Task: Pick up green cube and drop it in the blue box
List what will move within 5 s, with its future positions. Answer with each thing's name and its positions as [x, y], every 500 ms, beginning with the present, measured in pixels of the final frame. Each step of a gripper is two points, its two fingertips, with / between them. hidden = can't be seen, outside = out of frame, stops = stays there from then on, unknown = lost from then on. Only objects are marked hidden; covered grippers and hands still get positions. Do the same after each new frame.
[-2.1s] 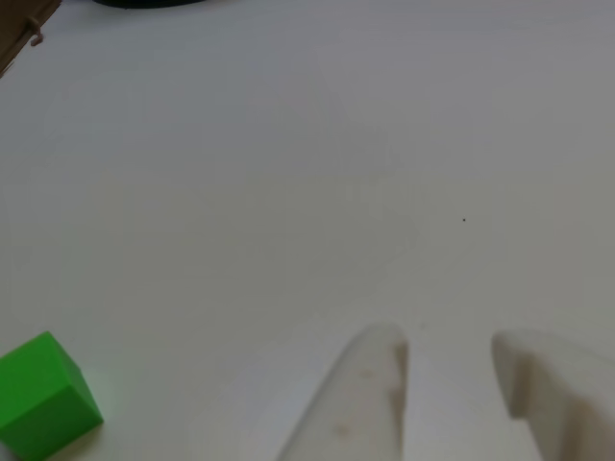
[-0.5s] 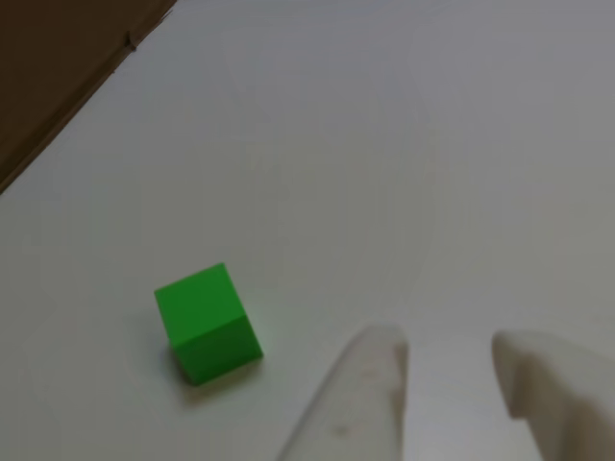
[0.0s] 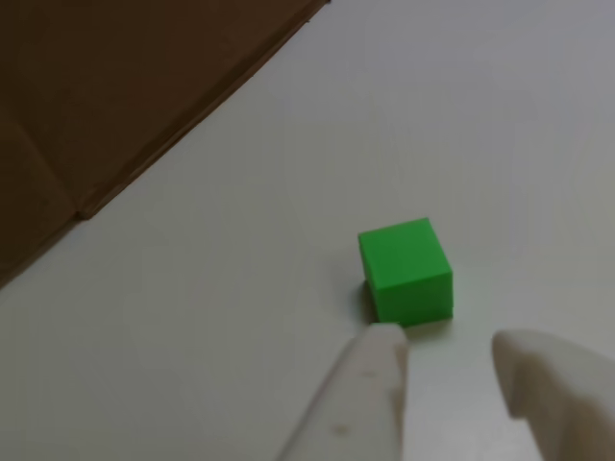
green cube: [406, 272] [410, 157] [415, 246] [480, 255] [501, 287] [521, 320] [541, 352] [546, 375] [475, 298] [533, 351] [510, 348]
white robot gripper: [390, 329]/[502, 336] [390, 329]/[502, 336] [390, 329]/[502, 336] [390, 329]/[596, 327] [390, 329]/[602, 328] [390, 329]/[609, 330] [390, 329]/[613, 331] stops

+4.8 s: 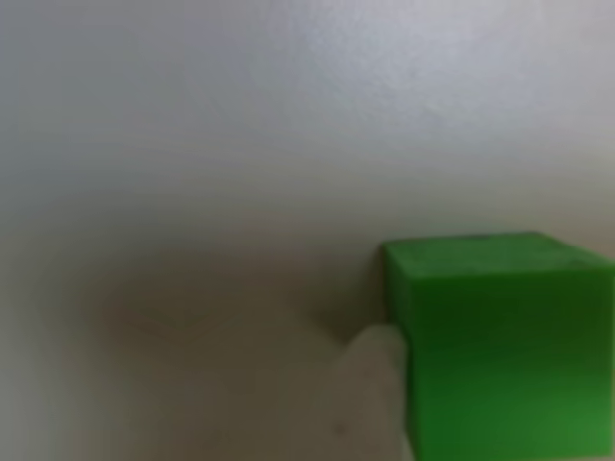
green cube: [502, 346] [524, 351] [522, 386] stops

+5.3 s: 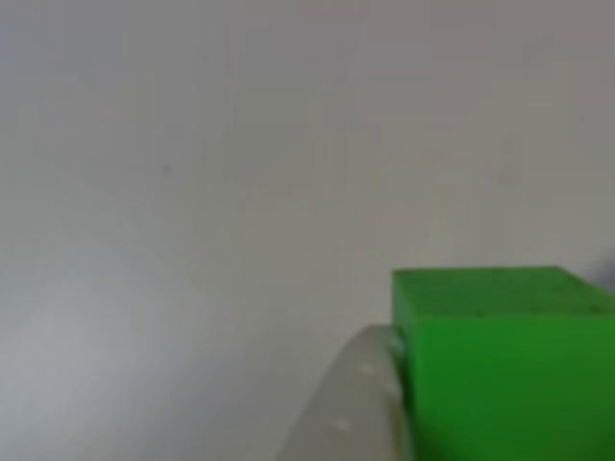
green cube: [519, 384] [519, 384] [519, 384] [519, 384] [446, 369] [367, 343] [355, 335] [343, 332] [421, 185] [465, 97] [478, 105]

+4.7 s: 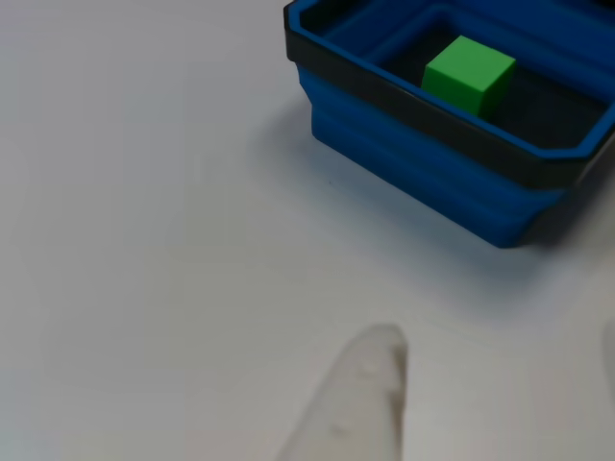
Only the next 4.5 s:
green cube: [468, 85] [485, 118] hidden hidden hidden hidden hidden hidden hidden hidden
white robot gripper: [390, 329]/[610, 327] [390, 329]/[610, 327] [390, 329]/[607, 327] [390, 329]/[592, 327] [390, 329]/[542, 332] [390, 329]/[523, 334] stops

